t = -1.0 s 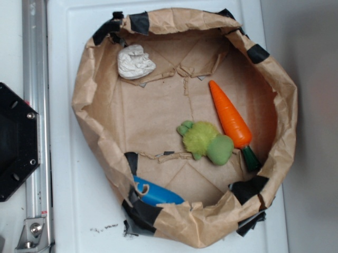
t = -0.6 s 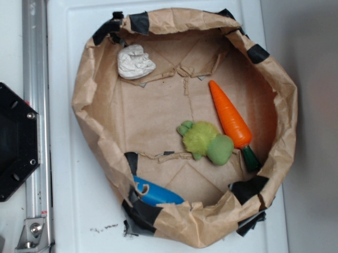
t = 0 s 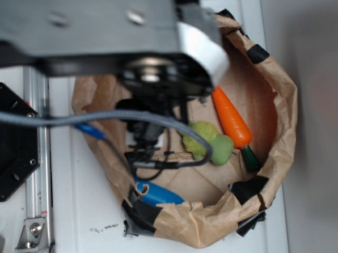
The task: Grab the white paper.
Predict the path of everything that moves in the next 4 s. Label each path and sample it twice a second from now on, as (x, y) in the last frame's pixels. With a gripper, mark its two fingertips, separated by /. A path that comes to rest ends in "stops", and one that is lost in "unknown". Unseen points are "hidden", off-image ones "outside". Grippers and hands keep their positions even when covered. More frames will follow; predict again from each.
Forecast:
robot's right gripper: (144, 60)/(142, 128) (163, 64)/(147, 111) (145, 51)/(125, 95) (138, 37)/(117, 81) (140, 19)/(126, 65) (139, 21)/(130, 57) (135, 22)/(128, 56) (147, 49)/(147, 92) (156, 60)/(174, 108)

